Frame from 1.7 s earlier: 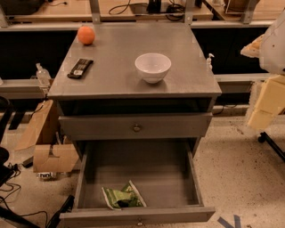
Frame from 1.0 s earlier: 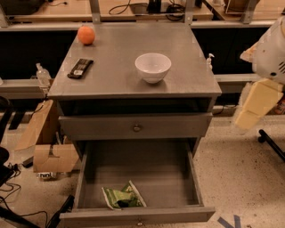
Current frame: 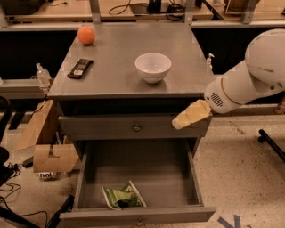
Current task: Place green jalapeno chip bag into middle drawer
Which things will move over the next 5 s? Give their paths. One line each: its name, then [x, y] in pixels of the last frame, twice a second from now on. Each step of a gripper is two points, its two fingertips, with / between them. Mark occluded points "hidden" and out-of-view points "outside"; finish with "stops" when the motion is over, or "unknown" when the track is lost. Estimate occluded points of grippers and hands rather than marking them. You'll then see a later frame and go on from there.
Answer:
green jalapeno chip bag: [124, 198] [124, 198] [124, 198] [124, 198] [124, 198] [124, 198] [124, 198] [124, 198] [127, 197] [131, 196] [135, 195]
robot gripper: [175, 127]/[173, 122] [166, 132]/[164, 127] [148, 144]/[146, 139] [130, 157]/[129, 153] [126, 165]/[125, 161] [124, 171]/[122, 167] [117, 181]/[116, 176] [111, 191]/[110, 186] [112, 194]/[111, 188] [117, 194]/[115, 188] [121, 195]/[119, 187]

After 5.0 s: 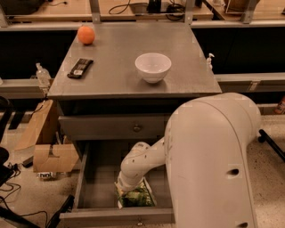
green jalapeno chip bag: [135, 195] [135, 195] [138, 191] [141, 186] [158, 174] [179, 161] [183, 155] [184, 138] [186, 99] [188, 60] [188, 41]
robot gripper: [121, 195]/[119, 187] [123, 194]/[121, 188] [127, 188]/[126, 184] [132, 181]/[131, 177] [151, 167]/[150, 164] [174, 153]/[173, 150] [179, 147]/[178, 143] [178, 129]/[177, 125] [180, 87]/[179, 82] [182, 45]/[180, 39] [182, 24]/[180, 17]

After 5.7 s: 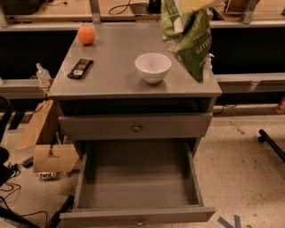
green jalapeno chip bag: [187, 28] hidden hidden hidden hidden hidden [152, 1] [150, 5] [147, 9] [145, 11] [136, 29]

